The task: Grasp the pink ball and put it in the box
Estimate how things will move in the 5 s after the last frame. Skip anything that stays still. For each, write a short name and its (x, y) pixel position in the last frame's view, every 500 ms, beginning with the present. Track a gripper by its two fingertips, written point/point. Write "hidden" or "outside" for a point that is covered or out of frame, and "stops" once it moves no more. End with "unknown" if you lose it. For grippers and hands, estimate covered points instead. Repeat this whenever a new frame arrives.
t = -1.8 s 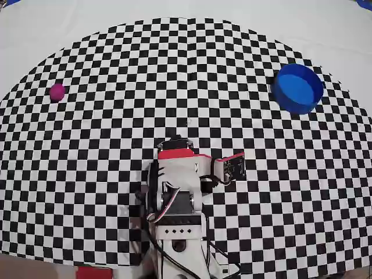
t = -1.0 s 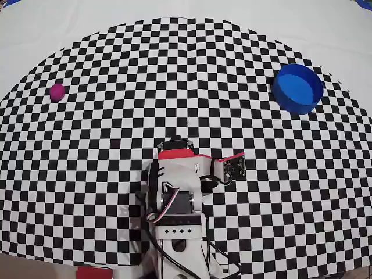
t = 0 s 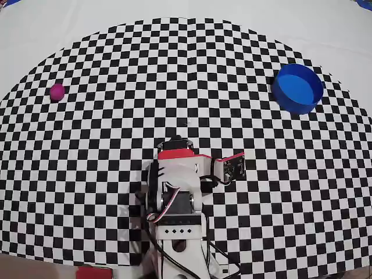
gripper: (182, 124)/(182, 124) (182, 124)/(182, 124) (182, 124)/(182, 124) (182, 124)/(182, 124) (182, 124)/(182, 124) (182, 124)/(182, 124) (181, 114)/(181, 114) (181, 86)/(175, 66) (185, 82)/(163, 68) (191, 77)/(160, 75) (192, 75)/(161, 75)

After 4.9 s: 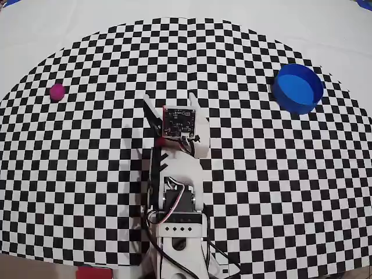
gripper: (192, 75)/(161, 76) (178, 74)/(147, 77) (151, 77)/(121, 84) (119, 86)/(91, 99) (96, 96)/(71, 113) (95, 98)/(69, 115) (92, 96)/(67, 114) (90, 94)/(66, 111) (85, 86)/(62, 103) (80, 79)/(58, 95) (78, 76)/(56, 91)

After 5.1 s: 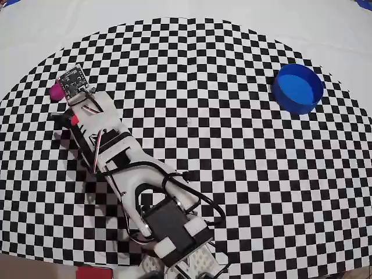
gripper: (75, 76)/(54, 92) (72, 74)/(52, 89) (68, 72)/(49, 87) (68, 72)/(49, 86) (66, 70)/(48, 84) (65, 69)/(47, 82) (63, 66)/(45, 79) (63, 64)/(45, 78) (62, 63)/(45, 77) (64, 62)/(46, 75) (65, 65)/(47, 78)

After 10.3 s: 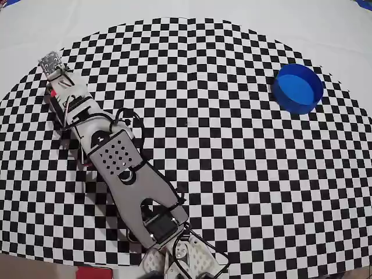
gripper: (57, 62)/(51, 67) (61, 55)/(54, 60) (72, 45)/(64, 50) (88, 38)/(79, 42) (122, 29)/(113, 33) (177, 30)/(166, 31) (217, 36)/(207, 35) (263, 58)/(252, 55) (292, 79)/(282, 74) (305, 92)/(296, 86) (306, 86)/(297, 80)

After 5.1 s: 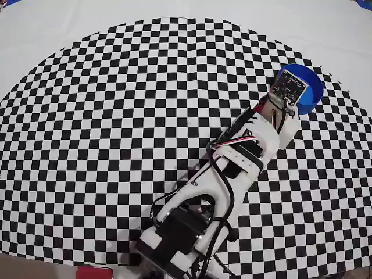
gripper: (307, 84)/(298, 79) (306, 76)/(297, 71) (311, 70)/(302, 65) (314, 65)/(306, 60) (316, 62)/(308, 58) (318, 59)/(310, 55) (323, 62)/(315, 58) stops

